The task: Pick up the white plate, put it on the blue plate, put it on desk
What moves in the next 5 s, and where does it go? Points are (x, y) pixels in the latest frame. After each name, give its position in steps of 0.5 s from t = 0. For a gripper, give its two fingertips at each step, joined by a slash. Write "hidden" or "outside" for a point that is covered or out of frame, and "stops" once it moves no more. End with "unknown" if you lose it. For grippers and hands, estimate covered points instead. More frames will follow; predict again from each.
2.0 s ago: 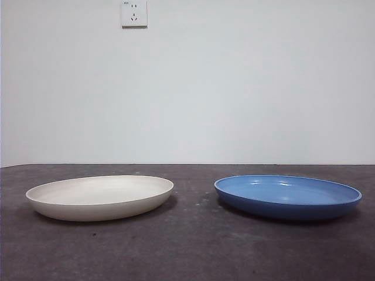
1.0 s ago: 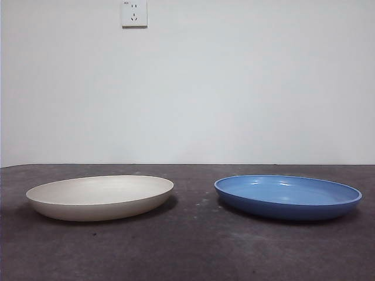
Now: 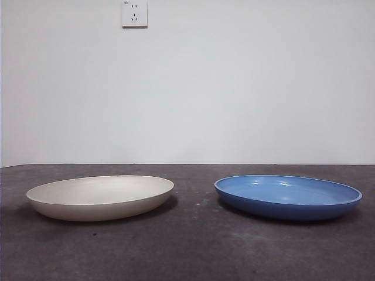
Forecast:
white plate: (100, 198) (100, 198) (100, 198) (100, 198) (100, 198) (101, 198) (104, 193) (135, 117) (207, 96) (270, 134) (288, 172)
left gripper: outside (0, 70)/(39, 54) (13, 132)/(67, 115) (22, 177)/(75, 164) (26, 196)/(66, 189) (35, 196)/(46, 197) (38, 186)/(49, 189) (72, 111)/(82, 112) (141, 95)/(150, 96) (202, 131)/(209, 131) (217, 164)/(223, 164)

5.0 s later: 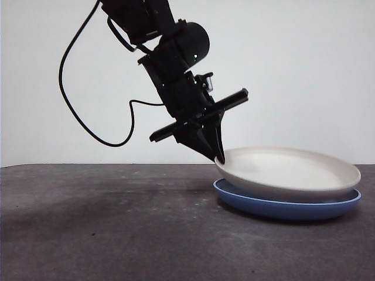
white plate: (288, 172) (285, 187) stops
left gripper: (217, 163)/(223, 163) (214, 177)/(224, 176) (205, 166)/(239, 155) (187, 90)/(220, 75) (132, 21)/(165, 5) (62, 5)/(94, 0) outside outside outside outside outside
right gripper: outside outside outside outside outside outside outside outside (357, 92)/(374, 109) (329, 158)/(374, 173) (323, 191)/(363, 206)

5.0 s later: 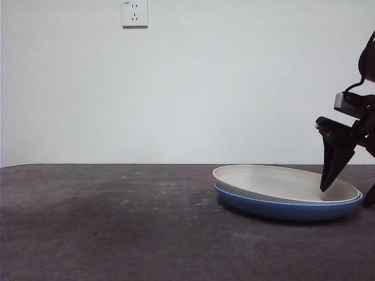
white plate: (286, 188) (286, 188) (283, 178) (273, 151) (236, 140) (200, 159) (189, 181) (190, 186) stops
blue plate: (288, 198) (288, 198) (286, 188) (276, 159) (239, 149) (203, 169) (192, 191) (192, 196) stops
right gripper: (322, 191)/(364, 206) (342, 198)/(353, 199) (340, 184)/(351, 185) (331, 153)/(342, 153) (295, 143)/(305, 144) (259, 161)/(269, 162) (248, 182)/(257, 183) (243, 185)/(260, 191) (241, 155)/(274, 169) (255, 88)/(292, 105) (299, 5)/(336, 40)

